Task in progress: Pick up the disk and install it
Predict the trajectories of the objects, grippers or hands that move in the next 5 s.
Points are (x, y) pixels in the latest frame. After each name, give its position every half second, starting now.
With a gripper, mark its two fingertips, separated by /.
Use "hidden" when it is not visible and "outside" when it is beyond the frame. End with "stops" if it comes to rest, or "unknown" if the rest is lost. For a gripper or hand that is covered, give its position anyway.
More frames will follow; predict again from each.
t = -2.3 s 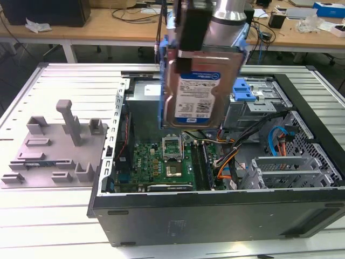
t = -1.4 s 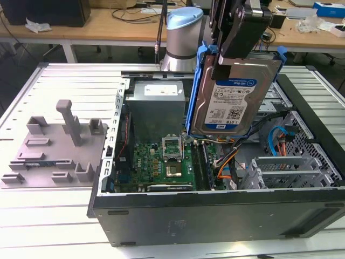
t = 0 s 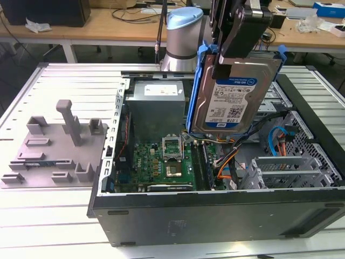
hard disk in blue caddy: (233, 92) (235, 91) (235, 92) (235, 92) (238, 93) (240, 94) (243, 95) (249, 98) (260, 101) (272, 105) (281, 107)
gripper: (214, 68)/(218, 79) (215, 68)/(218, 79) (215, 69)/(219, 81) (215, 69)/(219, 81) (215, 69)/(218, 81) (216, 70)/(219, 81) (220, 72)/(224, 84) (228, 75)/(233, 87) (237, 78)/(242, 90) (253, 83)/(260, 96) (265, 84)/(272, 98)

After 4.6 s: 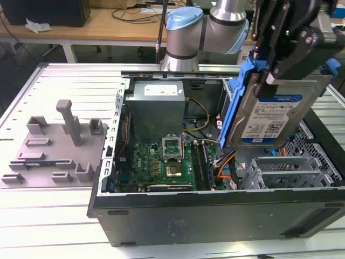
hard disk in blue caddy: (274, 106) (283, 107) (292, 109) (302, 110) (311, 112) (313, 113) (313, 114) (313, 115) (313, 116) stops
gripper: (256, 83)/(263, 96) (267, 85)/(274, 98) (280, 86)/(289, 99) (292, 86)/(301, 100) (303, 87)/(312, 100) (307, 87)/(317, 101) (307, 88)/(317, 101) (307, 88)/(316, 102) (306, 90)/(315, 104) (305, 92)/(315, 106) (305, 94)/(315, 108)

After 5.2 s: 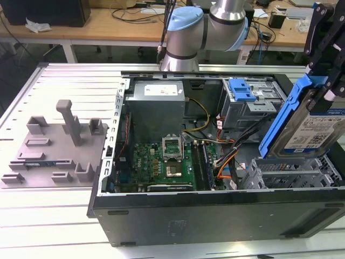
hard disk in blue caddy: (313, 119) (312, 121) (312, 122) (311, 123) (310, 125) (310, 127) (309, 129) (308, 131) (307, 134) (305, 137) (303, 140)
gripper: (305, 95)/(314, 108) (304, 96)/(314, 110) (303, 98)/(313, 112) (303, 99)/(312, 113) (302, 101)/(311, 115) (301, 104)/(310, 117) (302, 105)/(311, 119) (301, 107)/(310, 121) (300, 110)/(309, 124) (297, 114)/(306, 128) (295, 118)/(303, 132)

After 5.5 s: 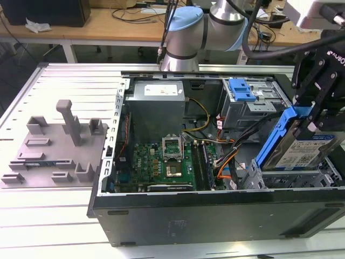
hard disk in blue caddy: (301, 144) (295, 151) (290, 159) (284, 167) (278, 175) stops
gripper: (293, 121)/(301, 135) (291, 124)/(299, 138) (290, 127)/(298, 140) (288, 129)/(296, 143) (287, 127)/(298, 147) (287, 127)/(297, 148) (287, 127)/(298, 148) (287, 127)/(298, 148) (283, 121)/(293, 140) (278, 112)/(288, 129) (277, 104)/(287, 119)

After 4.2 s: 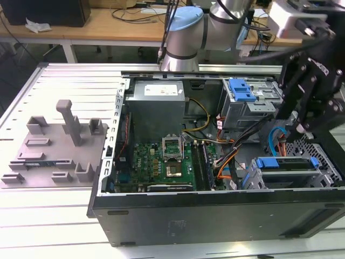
gripper: (280, 117)/(291, 135) (277, 108)/(288, 124) (278, 102)/(288, 116) (287, 99)/(297, 112) (294, 100)/(303, 114) (296, 104)/(305, 117) (300, 107)/(310, 120) (302, 110)/(310, 122) (298, 112)/(305, 124) (297, 115)/(300, 120) (297, 117)/(300, 122)

